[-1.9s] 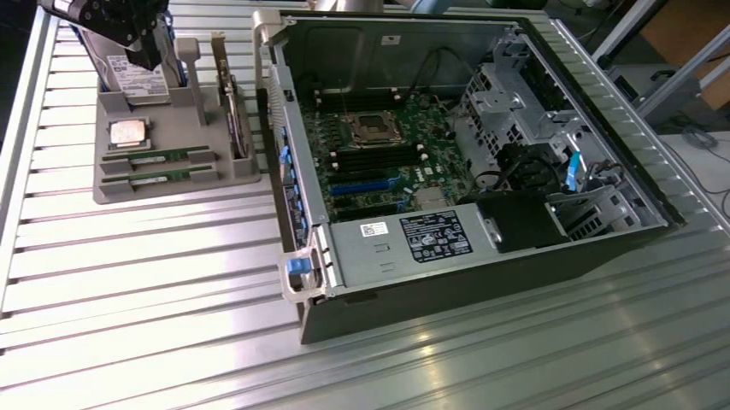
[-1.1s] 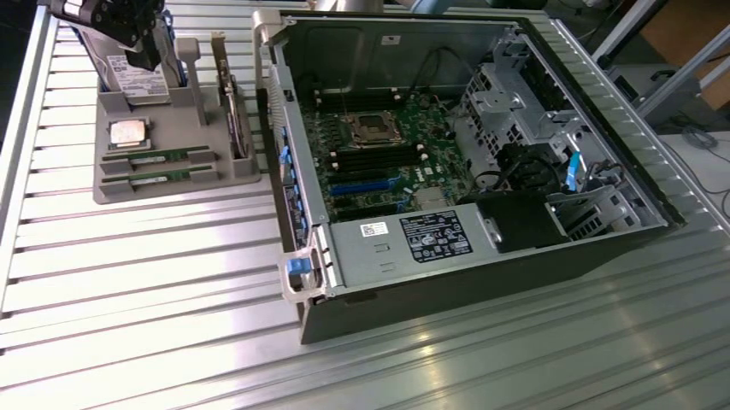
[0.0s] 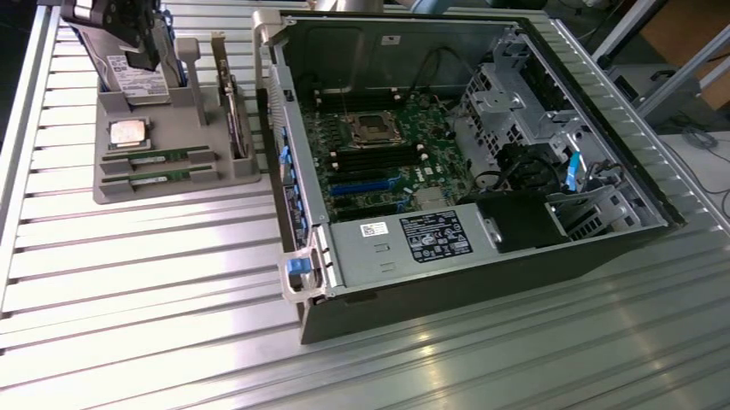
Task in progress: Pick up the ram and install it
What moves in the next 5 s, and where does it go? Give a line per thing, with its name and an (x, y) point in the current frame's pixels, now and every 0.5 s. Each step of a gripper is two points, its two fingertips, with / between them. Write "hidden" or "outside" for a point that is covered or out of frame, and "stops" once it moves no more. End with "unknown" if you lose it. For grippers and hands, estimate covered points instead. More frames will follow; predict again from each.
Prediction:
gripper: (146, 121)/(146, 121) (145, 121)/(145, 121) (145, 122)/(145, 122) (145, 122)/(145, 122) (148, 119)/(142, 125) (149, 117)/(140, 127) (150, 119)/(141, 130) (152, 123)/(143, 133) (153, 126)/(145, 137) stops

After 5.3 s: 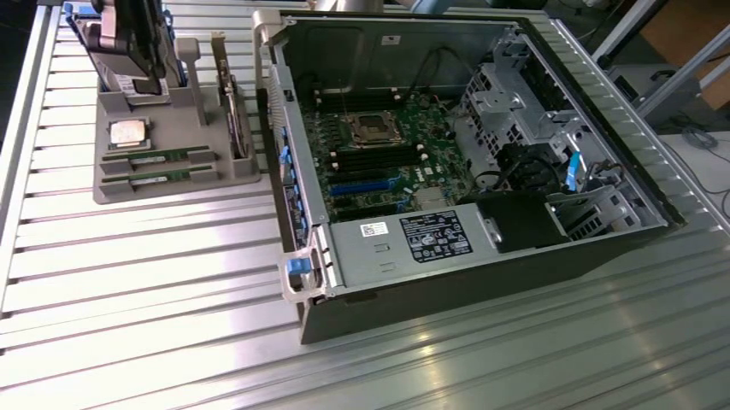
gripper: (156, 132)/(148, 142) (157, 134)/(148, 144) (157, 135)/(149, 146) (158, 138)/(150, 148) (159, 140)/(151, 150) (160, 142)/(152, 153) (161, 146)/(154, 156) (163, 150)/(155, 160) (164, 153)/(157, 164) stops

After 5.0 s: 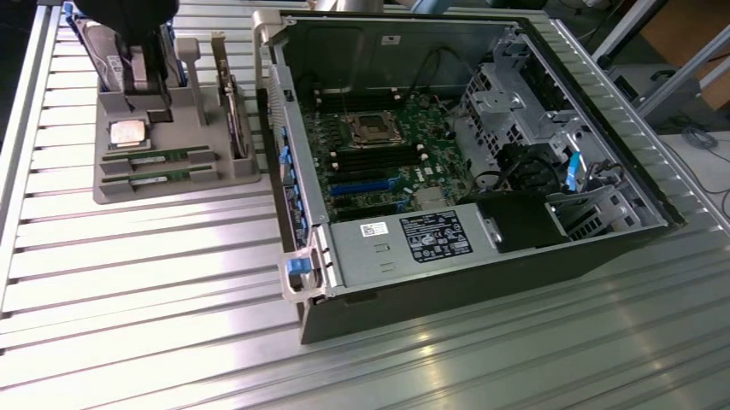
gripper: (164, 158)/(159, 169) (163, 160)/(160, 171) (164, 165)/(162, 176) (166, 169)/(163, 179) (167, 172)/(164, 182) (169, 175)/(166, 186) (170, 179)/(168, 190) (172, 182)/(169, 193) (173, 186)/(171, 197) (175, 192)/(173, 202) (177, 196)/(175, 207)

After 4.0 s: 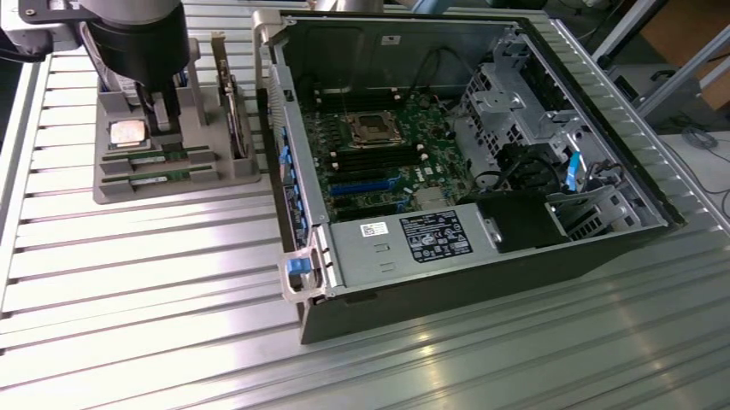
gripper: (173, 186)/(171, 197) (175, 192)/(173, 202) (177, 196)/(175, 207) (178, 201)/(176, 212) (173, 201)/(171, 211) (170, 203)/(168, 214) (168, 206)/(166, 217) (168, 209)/(166, 220) (168, 212)/(165, 222) stops

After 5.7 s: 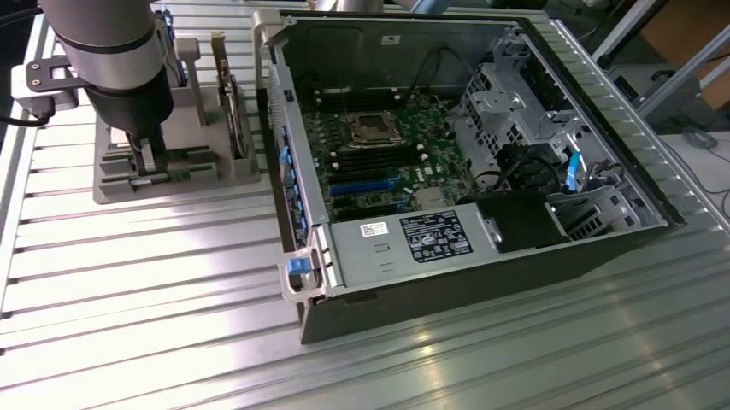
green RAM stick: (156, 177) (156, 177) (157, 176) (157, 175) (157, 175) (157, 173) (157, 171) (156, 168) (155, 165) stops
gripper: (169, 217)/(167, 227) (169, 217)/(167, 228) (169, 217)/(167, 228) (168, 222)/(168, 223) (168, 222)/(168, 223) (167, 220)/(167, 222) (166, 217)/(165, 219) (165, 214)/(164, 216) (163, 211)/(162, 212) stops

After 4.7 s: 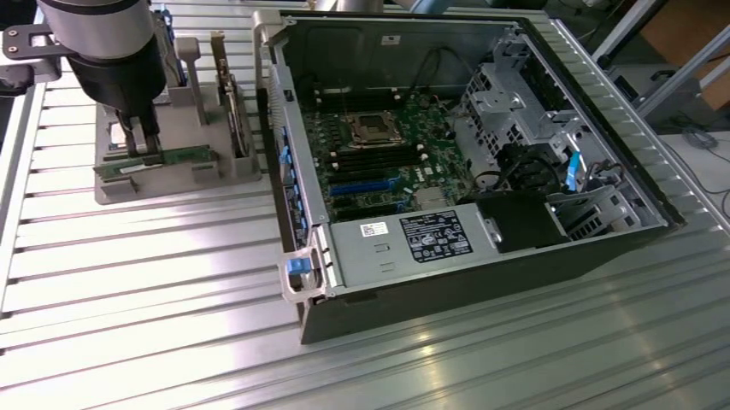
green RAM stick: (153, 162) (152, 160) (152, 159) (151, 158) (151, 157) (150, 154) (148, 152) (147, 149) (145, 146) (143, 142) (141, 138)
gripper: (161, 207)/(161, 208) (160, 205)/(160, 207) (160, 204)/(160, 206) (160, 203)/(159, 205) (160, 201)/(159, 203) (159, 200)/(158, 202) (158, 198)/(158, 199) (156, 193)/(156, 195) (155, 190)/(154, 192) (154, 188)/(153, 190) (152, 184)/(152, 186)

